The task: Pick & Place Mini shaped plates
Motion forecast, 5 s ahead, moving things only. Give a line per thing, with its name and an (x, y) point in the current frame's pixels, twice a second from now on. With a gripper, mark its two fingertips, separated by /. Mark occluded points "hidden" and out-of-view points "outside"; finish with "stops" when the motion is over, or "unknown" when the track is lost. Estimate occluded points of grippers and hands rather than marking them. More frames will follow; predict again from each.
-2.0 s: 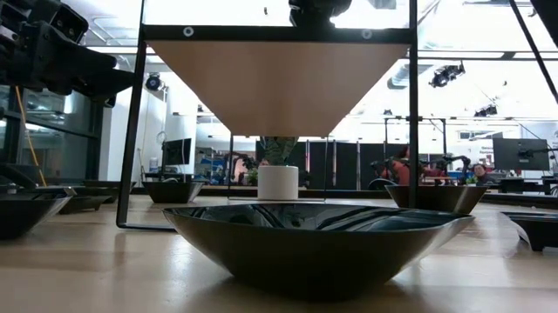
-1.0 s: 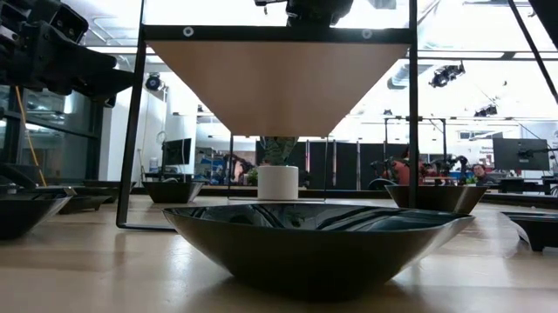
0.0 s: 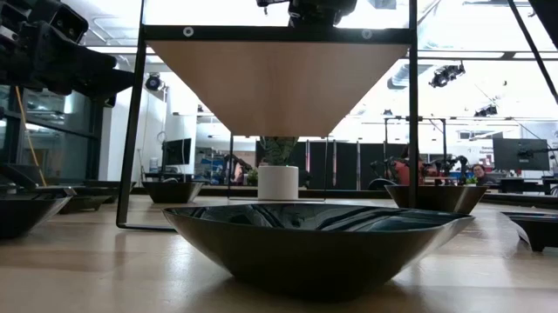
robot's right gripper: (302, 80)/(302, 80) (306, 78)/(306, 78) (307, 79)/(307, 79) (308, 78)/(307, 79) (311, 75)/(310, 76) (339, 62)/(337, 63) (344, 48)/(344, 51) (371, 60)/(371, 62) (487, 93)/(487, 95) (536, 136)/(538, 140) (553, 133)/(551, 141)

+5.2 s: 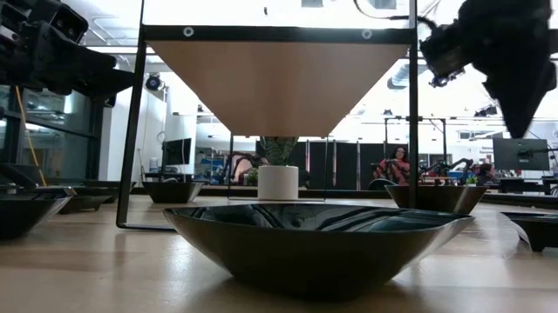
black square bowl: (436, 199) (436, 199) (436, 199) (438, 199) (441, 198) (442, 186) (433, 151) hidden hidden hidden hidden
robot's right gripper: (508, 133)/(511, 139) (481, 162)/(491, 162) (466, 181)/(476, 182) (461, 194)/(471, 194) (464, 194)/(468, 194) (469, 177)/(469, 177) (451, 122)/(451, 122) (391, 60)/(391, 60) (333, 52)/(333, 52) (298, 64)/(298, 64) (300, 83)/(300, 83)

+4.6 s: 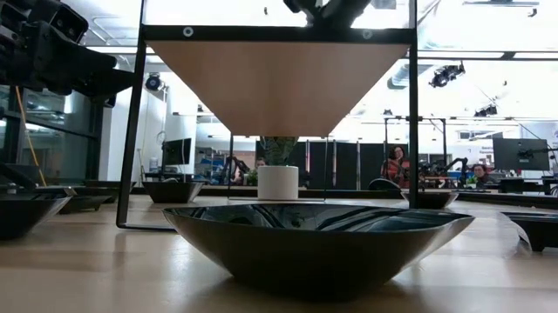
robot's right gripper: (298, 68)/(298, 68) (303, 87)/(303, 87) (301, 87)/(301, 87) (300, 87)/(300, 87) (302, 88)/(303, 88) (301, 87)/(305, 90) (319, 56)/(324, 61) (419, 77)/(424, 80) (449, 136)/(456, 138) (444, 179)/(452, 181) (450, 188)/(459, 191)

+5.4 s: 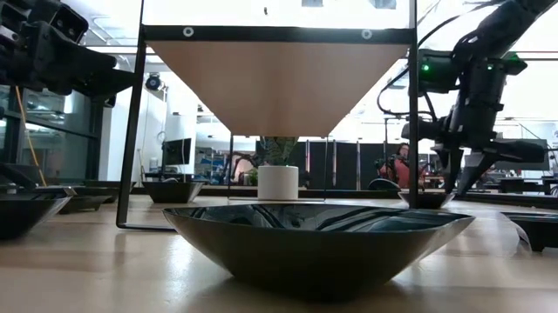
shallow rounded black dish: (426, 200) (425, 200) (424, 199) (424, 197) (419, 174) (417, 123) (404, 55) hidden hidden hidden hidden
robot's right gripper: (445, 193)/(454, 196) (441, 197)/(450, 199) (440, 196)/(441, 196) (441, 194)/(441, 194) (439, 168)/(439, 168) (436, 129)/(436, 129) (419, 65)/(419, 65) (388, 6)/(388, 6) outside outside outside

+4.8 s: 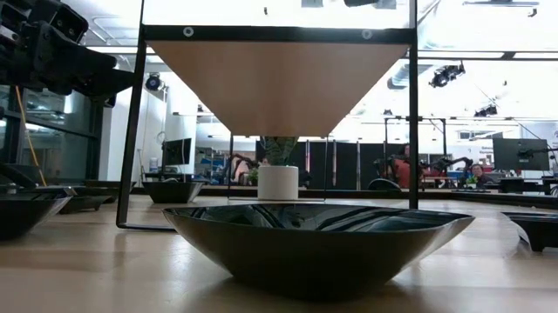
shallow rounded black dish: hidden (285, 0) (285, 14) (286, 29) (285, 34) (284, 35) (281, 37) stops
robot's right gripper: outside outside (299, 25)/(299, 25) (305, 40)/(305, 40) (301, 46)/(301, 46) (300, 47)/(300, 47) (293, 56)/(293, 56) (292, 57)/(297, 62) (297, 42)/(305, 54) (320, 31)/(328, 42) (374, 45)/(382, 52)

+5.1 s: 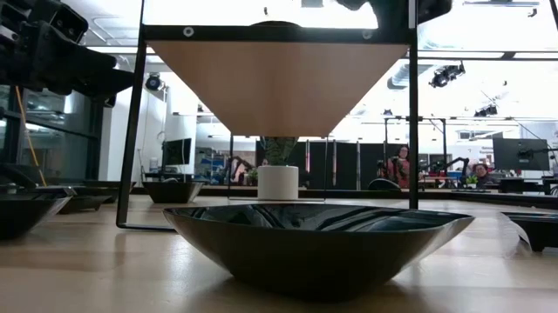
robot's right gripper: (388, 49)/(396, 54) (411, 67)/(420, 69) (499, 116)/(510, 119) outside outside outside outside outside outside outside outside

